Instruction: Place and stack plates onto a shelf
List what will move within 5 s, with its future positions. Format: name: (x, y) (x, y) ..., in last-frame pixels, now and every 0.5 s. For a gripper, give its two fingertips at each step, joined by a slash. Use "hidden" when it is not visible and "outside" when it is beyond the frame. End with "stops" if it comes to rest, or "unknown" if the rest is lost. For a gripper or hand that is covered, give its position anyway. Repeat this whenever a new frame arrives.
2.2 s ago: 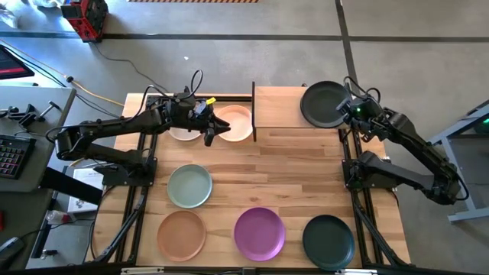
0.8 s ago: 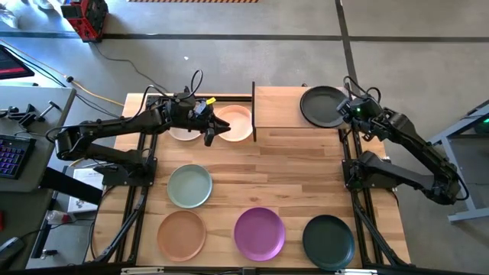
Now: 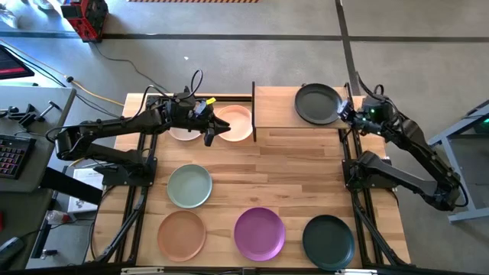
robot's right gripper: (333, 112)/(337, 115) (310, 119)/(311, 121) (287, 150)/(290, 150) (264, 173)/(267, 172) (244, 198)/(246, 195) (264, 198)/(267, 192) (268, 207)/(270, 201) (271, 213)/(272, 207) (271, 214)/(273, 208) stops

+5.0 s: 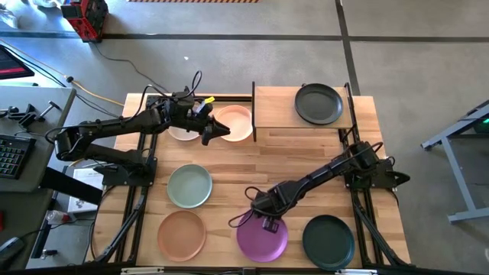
purple plate: (262, 235) (267, 229) (268, 213) (271, 178) (283, 132) (304, 103) (310, 104) (314, 109) (316, 113) (325, 97) (322, 97)
robot's right gripper: (272, 212)/(272, 212) (276, 207)/(276, 207) (276, 194)/(276, 194) (284, 160)/(284, 160) (305, 119)/(305, 119) (331, 101)/(331, 101) (334, 104)/(334, 104) (341, 107)/(341, 107) (341, 115)/(341, 115) (346, 110)/(346, 110) (342, 109)/(342, 109)

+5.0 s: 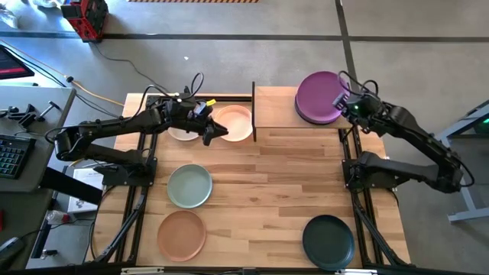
robot's right gripper: (342, 109)/(342, 109) (341, 110)/(341, 110) (340, 108)/(343, 111) (326, 106)/(329, 108) (300, 99)/(304, 99) (290, 103)/(294, 101) (288, 112)/(292, 110) (292, 113)/(297, 111) (297, 112)/(302, 111) (291, 134)/(295, 132) (296, 173)/(300, 170)

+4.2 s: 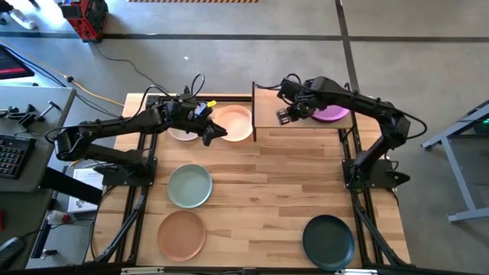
robot's left gripper: (226, 131)/(227, 134) (223, 135)/(224, 138) (223, 134)/(224, 136) (225, 134)/(227, 136) (227, 142)/(229, 144) (228, 150)/(230, 152) stops
robot's right gripper: (293, 117)/(298, 115) (293, 151)/(297, 148) (298, 189)/(301, 186) (308, 210)/(309, 205) (310, 218)/(310, 213) (310, 221)/(308, 216) (309, 224)/(307, 219) (313, 222)/(311, 217) (315, 223)/(313, 218) (313, 221)/(313, 219) (312, 218)/(312, 218)

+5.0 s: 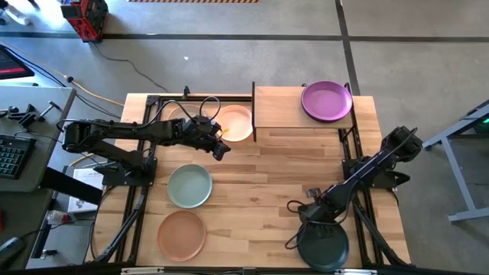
dark teal plate: (322, 244) (311, 229) (300, 215) (290, 197) (289, 165) (288, 133) (296, 105) (305, 88) (311, 80) (317, 84) (323, 87)
robot's left gripper: (228, 147)/(231, 150) (235, 143)/(237, 145) (237, 141)/(239, 143) (237, 143)/(239, 145) (237, 144)/(239, 147) (237, 144)/(239, 147) (237, 144)/(239, 147) (236, 135)/(237, 138) (235, 133)/(237, 136) (234, 128)/(236, 131) (234, 127)/(235, 130)
robot's right gripper: (312, 218)/(312, 218) (306, 213)/(306, 213) (298, 194)/(298, 194) (291, 177)/(291, 177) (287, 153)/(287, 153) (295, 116)/(295, 116) (327, 82)/(327, 82) (334, 81)/(334, 81) (336, 77)/(336, 77) (340, 89)/(340, 89) (345, 94)/(345, 94)

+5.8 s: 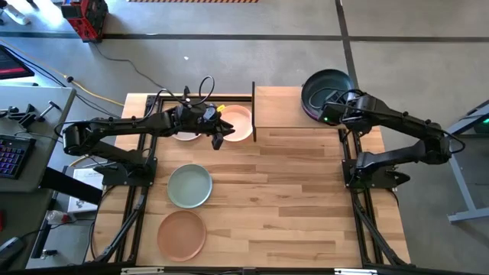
small peach plate: (234, 123) (234, 123) (234, 123) (234, 123) (234, 123) (234, 123) (234, 123) (234, 124) (229, 124) (225, 104) (211, 63)
robot's left gripper: (233, 127)/(235, 131) (234, 127)/(235, 130) (234, 127)/(235, 130) (228, 129)/(229, 132) (226, 133)/(227, 137) (230, 140)/(230, 144) (229, 139)/(230, 143) (228, 140)/(228, 144) (229, 143)/(229, 143) (230, 126)/(230, 126) (220, 86)/(221, 87)
robot's right gripper: (345, 108)/(345, 108) (345, 109)/(345, 110) (341, 110)/(345, 114) (311, 119)/(315, 119) (298, 123)/(301, 121) (298, 122)/(302, 120) (298, 122)/(302, 120) (298, 122)/(302, 120) (298, 122)/(302, 120) (297, 121)/(301, 119) (290, 114)/(293, 113)

